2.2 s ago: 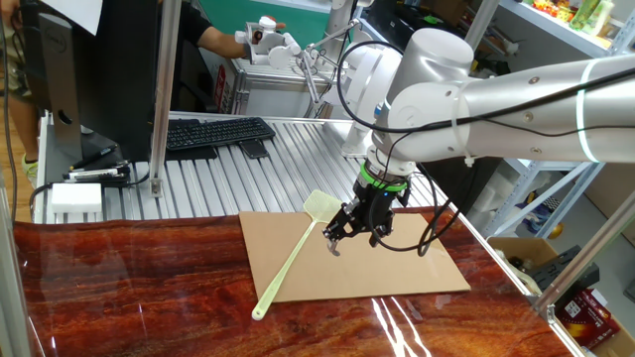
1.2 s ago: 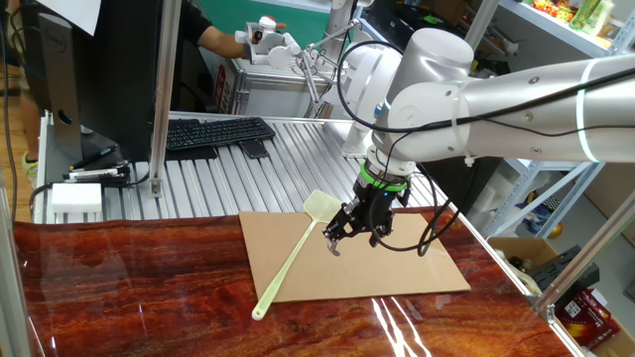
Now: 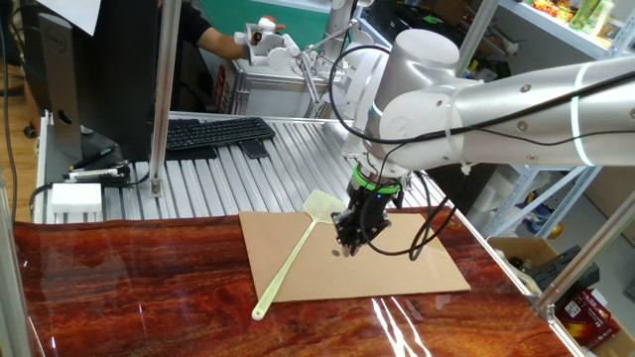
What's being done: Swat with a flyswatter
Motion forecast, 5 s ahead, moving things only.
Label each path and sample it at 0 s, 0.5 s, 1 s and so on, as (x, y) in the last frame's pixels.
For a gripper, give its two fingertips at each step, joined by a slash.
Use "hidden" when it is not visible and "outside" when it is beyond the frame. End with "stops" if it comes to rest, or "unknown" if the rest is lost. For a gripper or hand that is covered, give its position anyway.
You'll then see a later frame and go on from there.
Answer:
gripper: (341, 256)/(351, 255) (345, 257)/(345, 257) (344, 258)/(344, 258) (342, 260)/(342, 260) (338, 262)/(338, 262) (333, 266)/(333, 266) (329, 269)/(329, 269) (320, 268)/(320, 268) (308, 265)/(308, 265) (303, 260)/(303, 260) (303, 261)/(303, 261)

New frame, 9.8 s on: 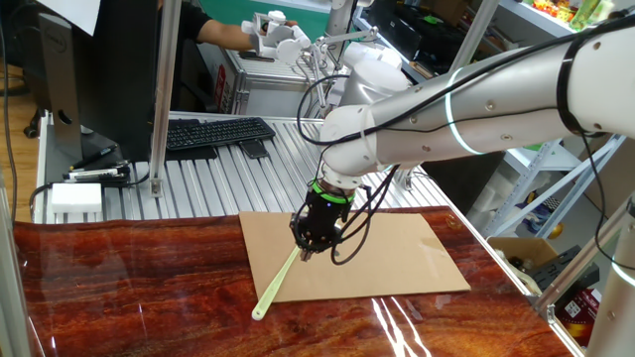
gripper: (303, 261)/(303, 261) (303, 261)/(303, 261) (301, 261)/(301, 261) (290, 261)/(290, 261) (284, 261)/(284, 261) (281, 262)/(281, 262) (280, 263)/(280, 263) (281, 268)/(281, 268) (286, 273)/(286, 273) (284, 274)/(288, 275) (282, 273)/(289, 277)

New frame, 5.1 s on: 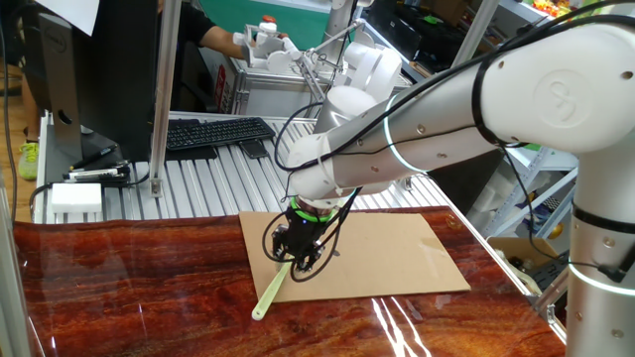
light green flyswatter: (299, 247) (299, 247) (299, 247) (299, 248) (299, 249) (299, 249) (299, 249) (300, 247) (300, 245) (301, 236) (299, 226)
gripper: (281, 273)/(289, 277) (277, 272)/(291, 280) (276, 274)/(290, 282) (276, 275)/(291, 283) (276, 275)/(291, 283) (280, 277)/(287, 281) (280, 278)/(285, 280) (282, 275)/(287, 278) (282, 274)/(287, 276) (284, 265)/(289, 267) (279, 252)/(284, 255)

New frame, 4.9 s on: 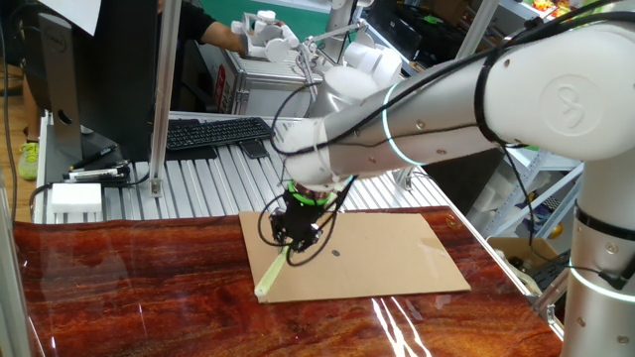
light green flyswatter: (299, 228) (300, 217) (300, 215) (301, 213) (299, 214) (300, 216) (297, 216) (297, 217) (297, 219) (295, 217) (293, 215)
gripper: (281, 255)/(285, 258) (278, 244)/(283, 246) (277, 236)/(282, 239) (274, 235)/(278, 238) (270, 233)/(275, 236) (266, 234)/(270, 237) (258, 232)/(262, 235) (255, 229)/(258, 232) stops

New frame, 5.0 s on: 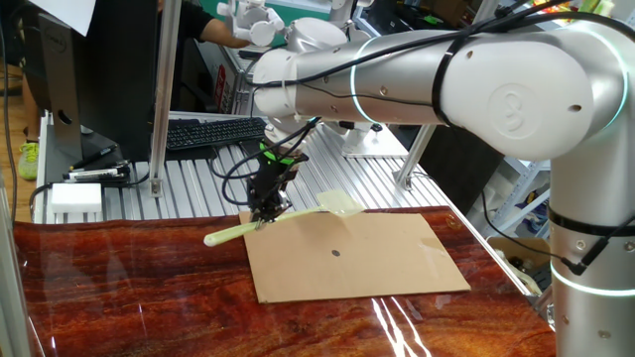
light green flyswatter: (293, 215) (293, 214) (294, 213) (296, 216) (297, 217) (297, 218) (297, 226) (301, 238) (305, 251) (307, 254) (309, 257)
gripper: (254, 227)/(257, 231) (254, 227)/(257, 231) (254, 227)/(257, 231) (254, 227)/(257, 231) (253, 227)/(255, 231) (253, 233)/(256, 237) (255, 240)/(258, 244) (257, 250)/(261, 254) (263, 267)/(267, 271) stops

